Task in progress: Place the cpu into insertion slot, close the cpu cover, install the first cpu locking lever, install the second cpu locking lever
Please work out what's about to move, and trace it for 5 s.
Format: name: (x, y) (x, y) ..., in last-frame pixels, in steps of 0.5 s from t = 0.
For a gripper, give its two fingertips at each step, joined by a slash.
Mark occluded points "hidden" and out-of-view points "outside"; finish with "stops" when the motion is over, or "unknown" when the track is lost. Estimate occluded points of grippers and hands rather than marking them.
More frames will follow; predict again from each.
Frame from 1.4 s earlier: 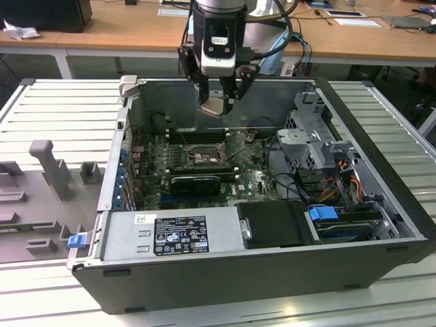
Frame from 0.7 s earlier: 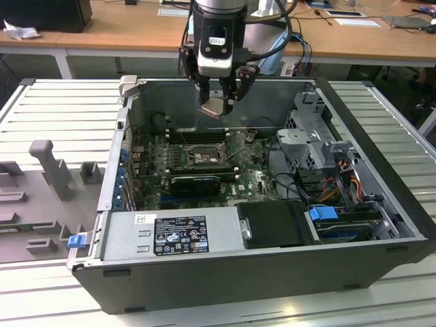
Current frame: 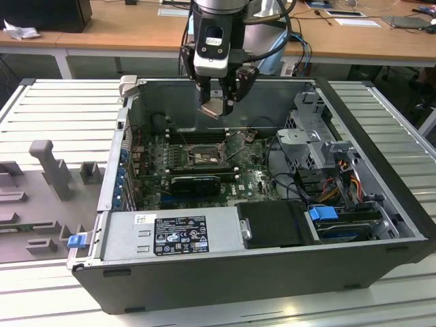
square silver CPU: (215, 108) (215, 108) (216, 109) (216, 110) (217, 111) (217, 113) (217, 114) (217, 116) (217, 118) (217, 120) (217, 124)
gripper: (226, 114)/(207, 104) (226, 115)/(208, 105) (226, 116)/(209, 105) (225, 117)/(211, 105) (225, 119)/(212, 106) (225, 120)/(213, 107) (224, 123)/(213, 110) (224, 124)/(214, 111) (223, 126)/(215, 112) (222, 130)/(216, 115) (220, 134)/(215, 119)

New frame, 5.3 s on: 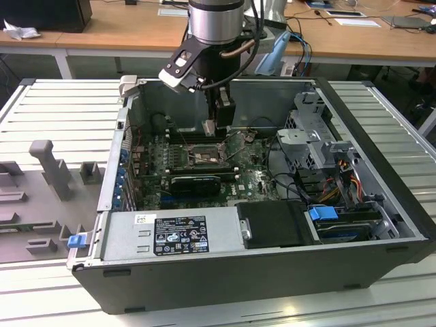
square silver CPU: (216, 127) (216, 130) (214, 132) (213, 133) (212, 134) (211, 135) (210, 136) (208, 137) (208, 138) stops
gripper: (220, 136)/(215, 122) (219, 139)/(216, 125) (217, 141)/(214, 126) (215, 142)/(212, 127) (214, 142)/(211, 128) (213, 143)/(210, 129) (211, 145)/(209, 130) (210, 146)/(208, 132) (209, 148)/(207, 133) (209, 150)/(206, 135) (208, 152)/(206, 137)

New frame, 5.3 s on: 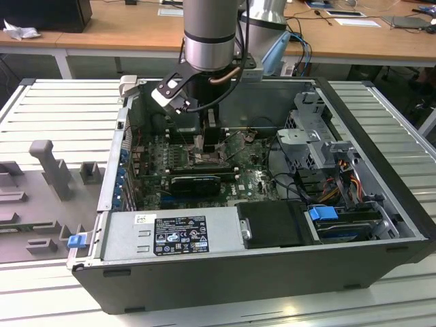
square silver CPU: (206, 142) (206, 144) (206, 145) (206, 146) (205, 145) (205, 145) (205, 148) (205, 150) stops
gripper: (208, 152)/(206, 138) (208, 153)/(207, 138) (207, 155)/(207, 140) (207, 156)/(206, 142) (207, 154)/(205, 139) (206, 154)/(205, 140) (206, 157)/(204, 143) (206, 160)/(204, 146) stops

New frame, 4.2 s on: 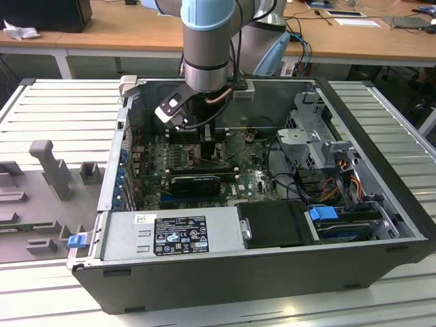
gripper: (206, 161)/(205, 148) (206, 163)/(205, 149) (206, 164)/(205, 150) (206, 164)/(205, 150) (207, 164)/(205, 148) (206, 164)/(205, 147) (206, 163)/(205, 147) (207, 160)/(205, 143) (207, 155)/(206, 144) (206, 149)/(206, 148) (206, 148)/(206, 148)

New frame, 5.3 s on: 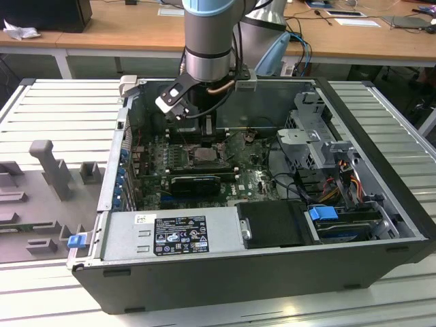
gripper: (206, 147)/(206, 147) (206, 146)/(206, 146) (211, 145)/(211, 145) (212, 142)/(211, 142) (214, 142)/(214, 142) (215, 136)/(215, 136) (218, 133)/(218, 133) (222, 132)/(222, 131) (228, 131)/(228, 131) (229, 131)/(229, 131) (233, 132)/(233, 131)

